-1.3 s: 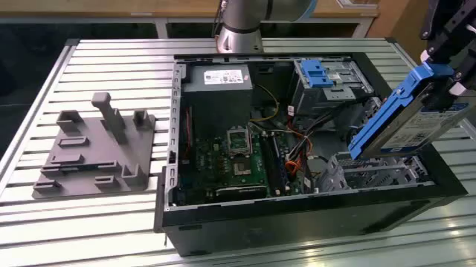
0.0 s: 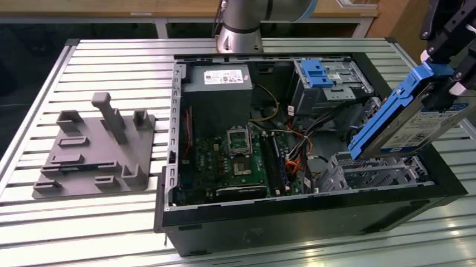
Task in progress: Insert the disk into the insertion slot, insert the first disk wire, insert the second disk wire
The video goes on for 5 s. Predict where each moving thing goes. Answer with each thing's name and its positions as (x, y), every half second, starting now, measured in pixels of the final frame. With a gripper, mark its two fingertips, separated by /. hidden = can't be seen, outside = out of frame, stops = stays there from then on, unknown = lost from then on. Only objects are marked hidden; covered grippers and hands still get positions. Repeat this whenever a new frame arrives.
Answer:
hard disk in blue caddy: (416, 113) (417, 113) (418, 112) (418, 111) (419, 111) (416, 110) (412, 109) (409, 109) (406, 110) stops
gripper: (418, 85)/(432, 102) (417, 83)/(431, 100) (417, 83)/(431, 100) (418, 83)/(431, 100) (420, 83)/(434, 101) (420, 83)/(434, 101) (416, 83)/(429, 100) (410, 83)/(422, 100) (406, 84)/(417, 101) (402, 86)/(413, 102) (402, 87)/(414, 103)

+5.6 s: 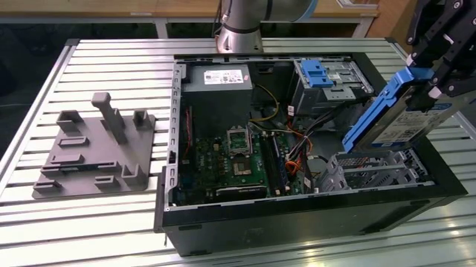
hard disk in blue caddy: (405, 112) (404, 114) (403, 116) (402, 118) (401, 119) (400, 121) (399, 122) stops
gripper: (404, 87)/(415, 103) (404, 88)/(415, 105) (403, 91)/(414, 107) (402, 93)/(413, 109) (401, 95)/(412, 111) (400, 97)/(410, 113) (398, 99)/(409, 115) (397, 100)/(408, 116) stops

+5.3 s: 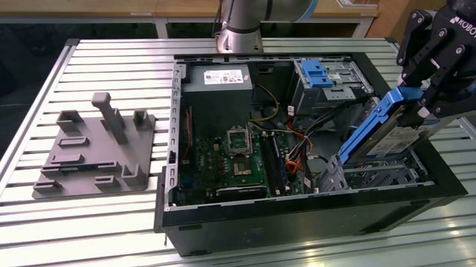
hard disk in blue caddy: (396, 126) (394, 129) (392, 132) (388, 136) (382, 144) (370, 159) (358, 175) stops
gripper: (396, 104)/(406, 120) (394, 107)/(404, 123) (391, 110)/(401, 126) (387, 115)/(396, 131) (383, 120)/(393, 136) (381, 115)/(396, 141) (381, 114)/(397, 142) (381, 114)/(397, 142) (381, 114)/(397, 142) (380, 114)/(397, 141) (383, 114)/(401, 140)

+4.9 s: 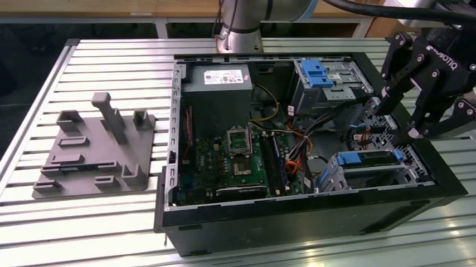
gripper: (381, 114)/(398, 140) (394, 114)/(413, 140) (407, 115)/(426, 140) (409, 114)/(428, 140) (405, 113)/(423, 138) (398, 108)/(414, 132) (393, 111)/(409, 134) (390, 114)/(405, 137) (383, 112)/(396, 133) (379, 113)/(392, 134) (378, 120)/(387, 134)

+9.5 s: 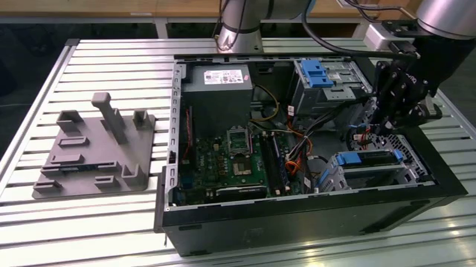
gripper: (374, 124)/(380, 134) (373, 124)/(379, 133) (375, 127)/(377, 130) (375, 127)/(377, 130) (375, 127)/(377, 130) (375, 128)/(377, 131) (375, 129)/(377, 132) (376, 130)/(378, 132) (378, 132)/(380, 135) stops

